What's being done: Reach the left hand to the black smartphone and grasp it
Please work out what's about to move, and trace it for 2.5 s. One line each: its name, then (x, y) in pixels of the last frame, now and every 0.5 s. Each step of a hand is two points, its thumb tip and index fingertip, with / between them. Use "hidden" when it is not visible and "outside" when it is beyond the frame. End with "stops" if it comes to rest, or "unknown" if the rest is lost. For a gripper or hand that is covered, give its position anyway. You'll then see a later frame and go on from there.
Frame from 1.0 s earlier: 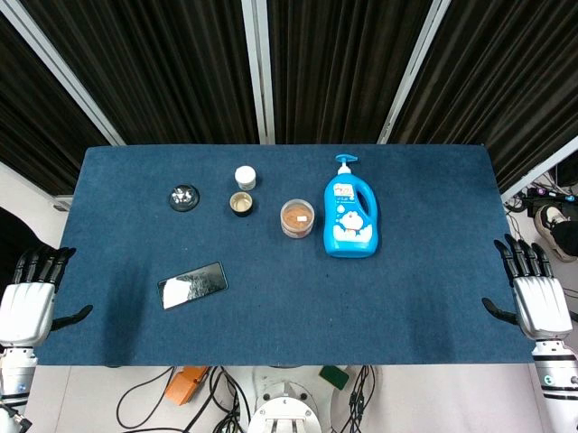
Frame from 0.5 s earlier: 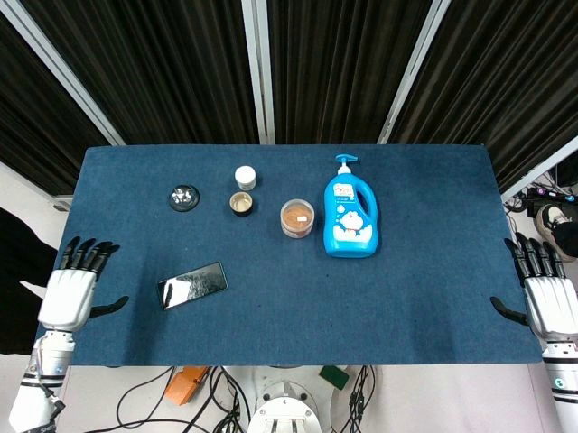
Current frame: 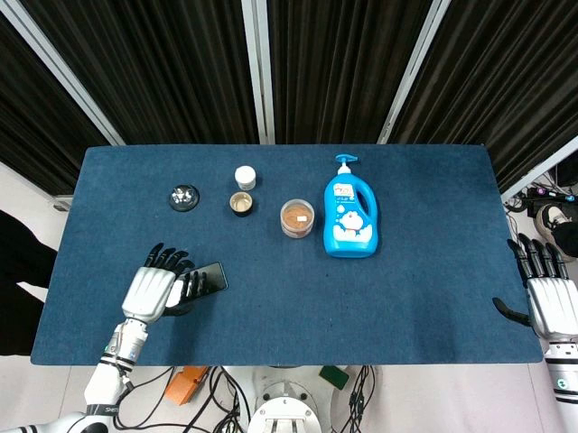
black smartphone: (192, 285) (192, 285) (192, 285) (192, 283) (193, 278) (219, 276)
left robot hand: (191, 309)/(188, 253) (199, 311)/(190, 260) (196, 309)/(186, 259) (192, 303)/(185, 258) (192, 293)/(191, 257) (216, 285)/(222, 254)

